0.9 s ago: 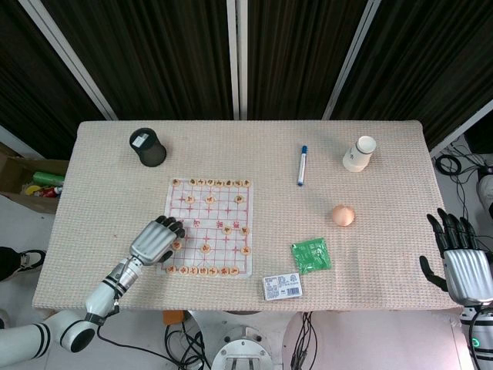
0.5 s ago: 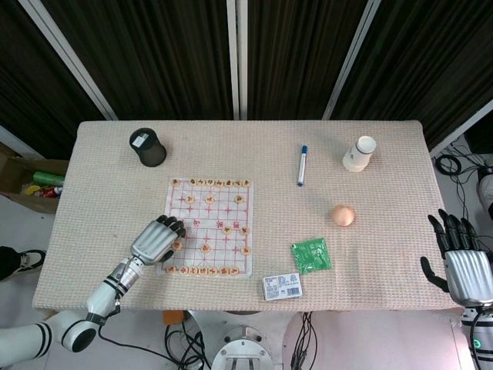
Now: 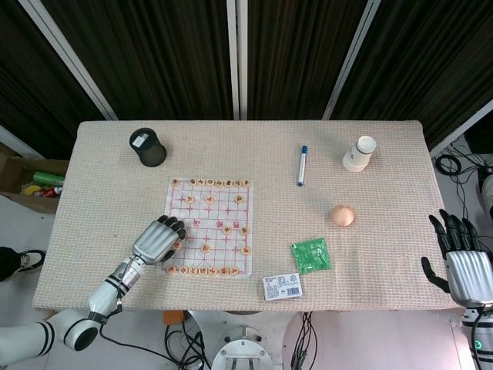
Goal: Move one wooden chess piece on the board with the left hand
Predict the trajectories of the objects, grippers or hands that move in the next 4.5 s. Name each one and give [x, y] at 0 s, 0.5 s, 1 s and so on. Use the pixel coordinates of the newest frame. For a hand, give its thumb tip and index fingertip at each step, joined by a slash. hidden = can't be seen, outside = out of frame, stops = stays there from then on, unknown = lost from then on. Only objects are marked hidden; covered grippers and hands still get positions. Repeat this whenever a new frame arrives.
round wooden chess piece: [176, 245] [176, 245] [178, 244] [185, 242] [188, 229] [180, 219] stops
left robot hand: [173, 251]/[182, 238] [173, 250]/[180, 240] [175, 249]/[181, 240] [182, 247]/[187, 237] [185, 234]/[190, 224] [176, 224]/[182, 214] [178, 224]/[183, 214] [178, 223]/[183, 213] [173, 221]/[183, 206] [145, 246]/[140, 208]

